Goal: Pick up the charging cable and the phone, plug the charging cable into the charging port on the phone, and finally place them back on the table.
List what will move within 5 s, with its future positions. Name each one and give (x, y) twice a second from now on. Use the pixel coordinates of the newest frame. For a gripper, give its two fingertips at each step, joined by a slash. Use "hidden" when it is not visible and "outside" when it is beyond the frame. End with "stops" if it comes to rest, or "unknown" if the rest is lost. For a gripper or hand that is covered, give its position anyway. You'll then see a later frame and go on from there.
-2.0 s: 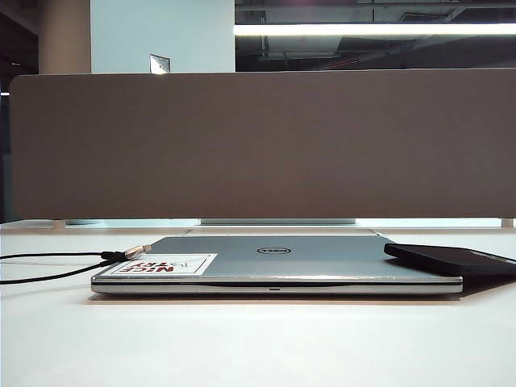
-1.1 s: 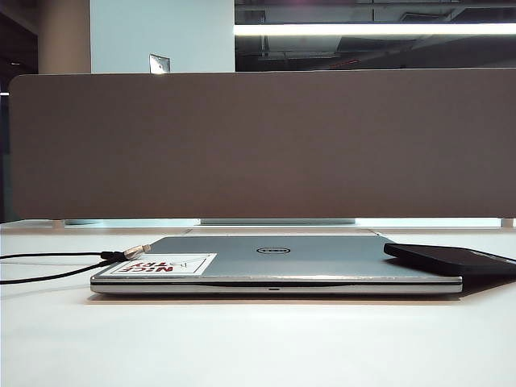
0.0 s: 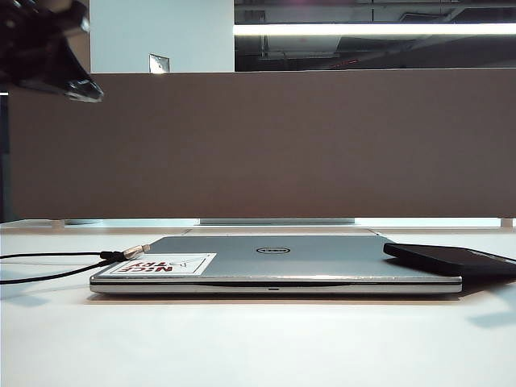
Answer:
black charging cable: (81, 266) (81, 266) (81, 266) (81, 266) (81, 266) (81, 266) (80, 267) (80, 266) (78, 264) (78, 250) (79, 219)
robot's left gripper: (97, 96)/(101, 96) (110, 145)/(113, 146) (103, 203)/(119, 226) (103, 218)/(113, 242) (101, 244)/(110, 269) (102, 248)/(111, 273) (102, 264)/(108, 283) (104, 259)/(111, 279) (107, 268)/(108, 269) (108, 265)/(110, 268) (120, 193)/(122, 195)
robot's right gripper: outside outside (437, 5)/(438, 6) (437, 6)/(438, 6) (437, 6)/(438, 6) (437, 5)/(438, 6) (437, 5)/(438, 6) (437, 5)/(438, 6) (437, 5)/(439, 6) (437, 5)/(439, 6) (445, 10)/(446, 11)

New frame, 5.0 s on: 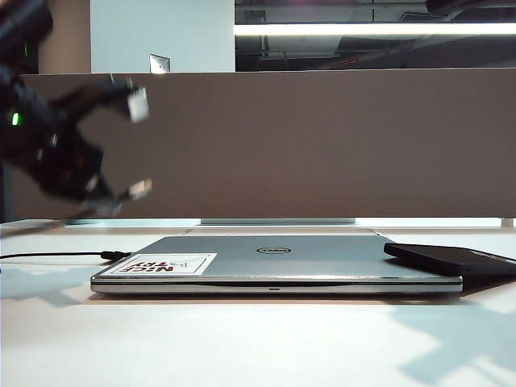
black charging cable: (77, 223) (90, 189) (98, 189) stops
black smartphone: (458, 260) (458, 260) (458, 260) (458, 260) (458, 260) (458, 260) (458, 260) (458, 260) (458, 260) (450, 257) (438, 253)
robot's left gripper: (117, 207)/(119, 209) (182, 134)/(185, 134) (205, 130)/(209, 129) stops
robot's right gripper: (442, 8)/(443, 9) (486, 31)/(487, 32) outside outside (503, 189)/outside (490, 220)/outside (481, 226)/outside (464, 235)/(511, 289) (459, 242)/(503, 295) (452, 239)/(492, 290) (445, 238)/(478, 284)

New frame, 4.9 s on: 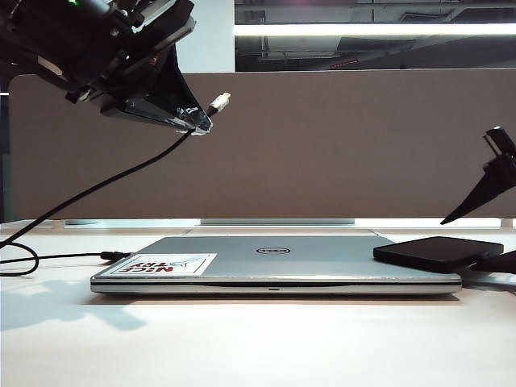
black charging cable: (100, 189) (100, 189) (100, 189) (100, 189) (100, 189) (100, 189) (101, 187) (102, 181) stops
black smartphone: (439, 253) (437, 252) (436, 253) (424, 249) (412, 235) (429, 187) (474, 115) (500, 118) (507, 125) stops
robot's left gripper: (208, 127)/(212, 126) (208, 127)/(212, 126) (208, 127)/(212, 126) (208, 127)/(212, 126) (208, 126)/(212, 125) (208, 126)/(212, 125) (209, 122)/(213, 121) (213, 115)/(216, 114) (216, 102)/(219, 102) stops
robot's right gripper: (445, 238)/(479, 284) (445, 238)/(479, 284) (443, 238)/(480, 288) (444, 248)/(471, 285) (437, 255)/(441, 260) (460, 186)/(465, 190) (499, 85)/(505, 88) outside outside stops

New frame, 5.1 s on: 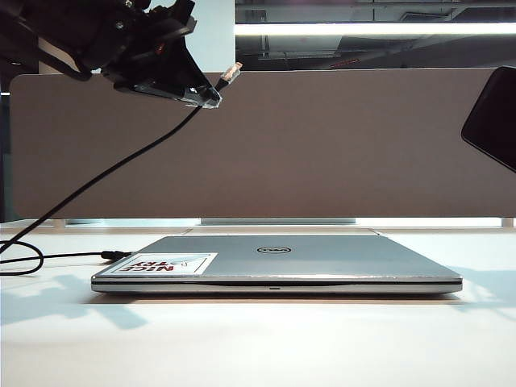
black charging cable: (102, 178) (102, 178) (102, 180) (102, 180) (102, 180) (102, 180) (102, 180) (101, 180) (107, 184) (121, 190) (127, 190)
black smartphone: (506, 125) (509, 127) (511, 176) (504, 240) (500, 252) (497, 257) (497, 257) (486, 222) (419, 126) (338, 50) (317, 21)
robot's left gripper: (216, 100)/(220, 100) (216, 100)/(220, 100) (216, 101)/(220, 100) (216, 101)/(220, 100) (216, 101)/(220, 101) (216, 101)/(220, 101) (216, 102)/(220, 101) (216, 101)/(220, 100) (240, 96)/(244, 94) (286, 80)/(291, 75) (300, 72)/(305, 65)
robot's right gripper: outside outside outside outside outside outside outside outside (389, 111)/(393, 114) (320, 48)/(322, 53) (302, 25)/(304, 31)

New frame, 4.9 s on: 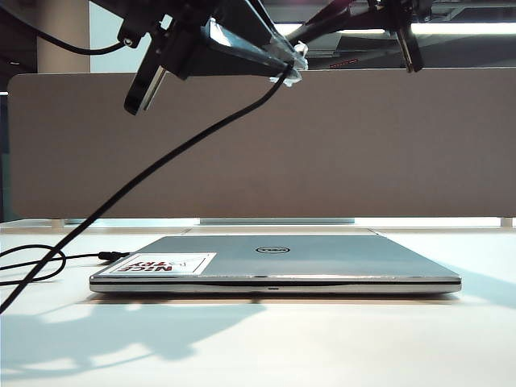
black charging cable: (127, 190) (127, 186) (127, 184) (127, 183) (127, 184) (128, 189) (132, 220) (131, 236) stops
black smartphone: (318, 23) (316, 11) (317, 6) (318, 6) (321, 8) (322, 11) (318, 65) (304, 95) (303, 95) (301, 96) (300, 98)
robot's left gripper: (300, 72)/(305, 65) (306, 45)/(310, 38) (306, 45)/(310, 37) (307, 38)/(311, 31) (307, 38)/(311, 31) (308, 44)/(312, 37) (309, 94)/(314, 87) (293, 151)/(298, 145) (297, 136)/(301, 130) stops
robot's right gripper: (304, 30)/(306, 35) (298, 15)/(300, 21) (297, 11)/(299, 17) (296, 15)/(298, 21) (298, 20)/(300, 26) (298, 21)/(300, 27) (305, 74)/(307, 79) (295, 98)/(297, 103) (289, 99)/(291, 105) (280, 98)/(282, 103) (284, 102)/(285, 107)

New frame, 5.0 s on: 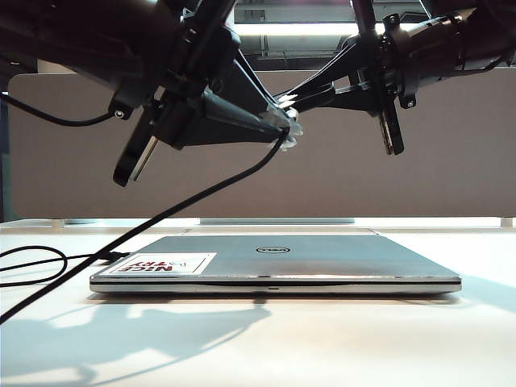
black charging cable: (131, 234) (131, 235) (132, 235) (148, 248) (192, 279) (226, 304) (241, 317) (242, 323) stops
black smartphone: (300, 98) (301, 98) (300, 103) (316, 111) (383, 133) (450, 164) (473, 203) (473, 238) (475, 261) (476, 267) (476, 268)
robot's left gripper: (297, 136)/(301, 130) (293, 137)/(298, 131) (294, 140)/(299, 133) (287, 144)/(308, 115) (271, 88)/(277, 79) (225, 93)/(228, 89) (225, 94)/(228, 91) (225, 95)/(228, 91) (225, 95)/(228, 91) (197, 80)/(201, 77) (133, 37)/(136, 33)
robot's right gripper: (284, 102)/(285, 107) (284, 102)/(285, 107) (279, 108)/(281, 113) (283, 115)/(285, 120) (378, 127)/(380, 131) (459, 185)/(463, 189) (468, 206)/(472, 209) (465, 243)/(469, 246) (462, 201)/(492, 213) (491, 124)/(493, 124) outside

